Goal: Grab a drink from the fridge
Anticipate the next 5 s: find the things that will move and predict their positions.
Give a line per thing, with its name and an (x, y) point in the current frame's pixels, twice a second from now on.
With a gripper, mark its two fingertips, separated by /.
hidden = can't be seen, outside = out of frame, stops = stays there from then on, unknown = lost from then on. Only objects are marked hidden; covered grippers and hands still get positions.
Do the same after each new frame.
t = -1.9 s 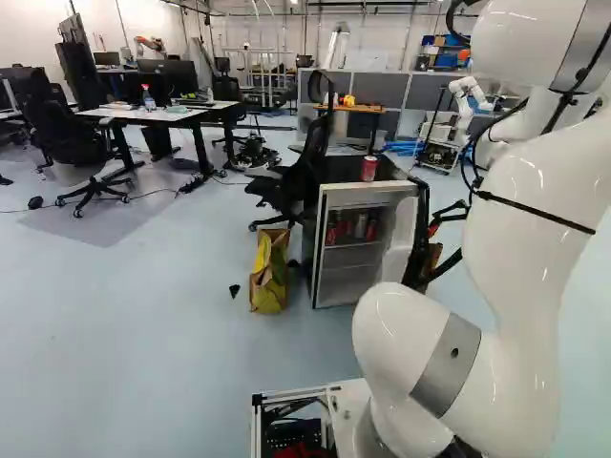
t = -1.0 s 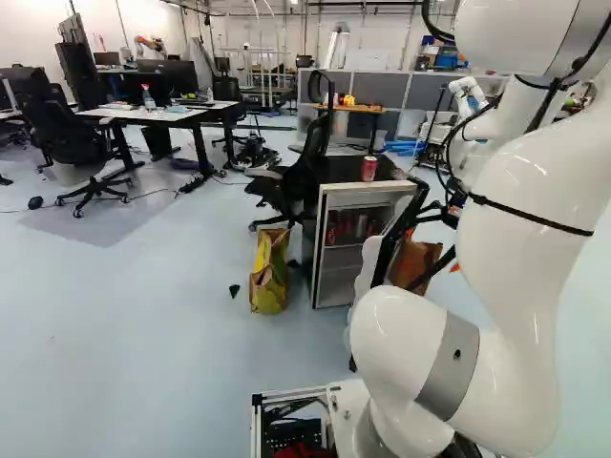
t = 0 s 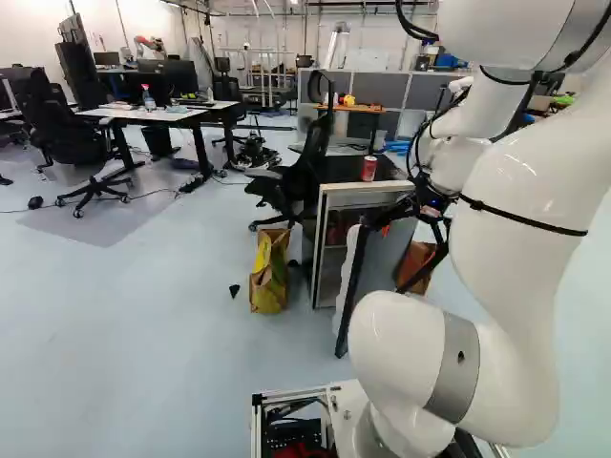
black mini fridge door: (376, 267) (373, 264) (372, 262) (371, 260) (370, 257) (369, 254) (368, 251) stops
robot's right gripper: (383, 238)/(423, 263) (374, 235)/(414, 257) (366, 232)/(406, 250) (358, 228)/(398, 242) (353, 222)/(391, 232) (348, 215)/(385, 222) (344, 209)/(380, 214) (343, 203)/(378, 207) (344, 199)/(378, 201) (345, 204)/(381, 206) (348, 199)/(385, 201)

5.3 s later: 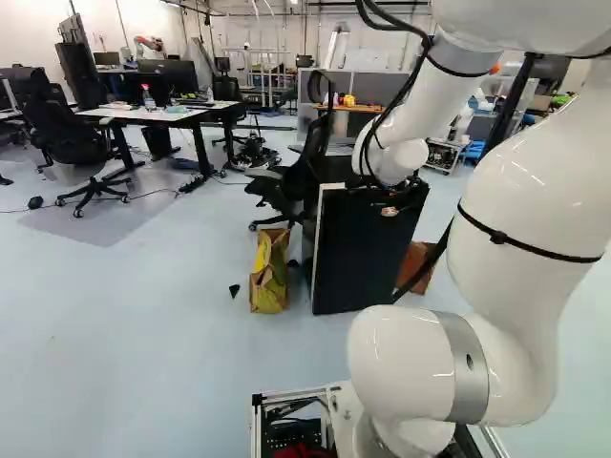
robot's right gripper: (351, 190)/(388, 192) (352, 172)/(388, 174) (352, 163)/(388, 166) (352, 164)/(387, 166) (353, 162)/(388, 165) (355, 164)/(389, 167) (355, 168)/(388, 171) (353, 167)/(385, 169) (353, 167)/(385, 169) (362, 166)/(375, 167) (363, 164)/(375, 165)

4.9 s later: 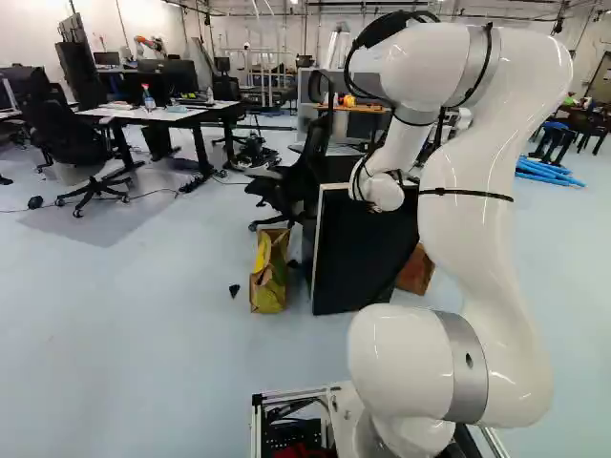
robot's right gripper: (362, 166)/(375, 166) (364, 159)/(376, 160) (364, 159)/(376, 160) (361, 159)/(374, 160) (355, 161)/(368, 161) (346, 166)/(360, 167) (336, 179)/(351, 179) (330, 194)/(346, 193) (327, 204)/(343, 203) stops

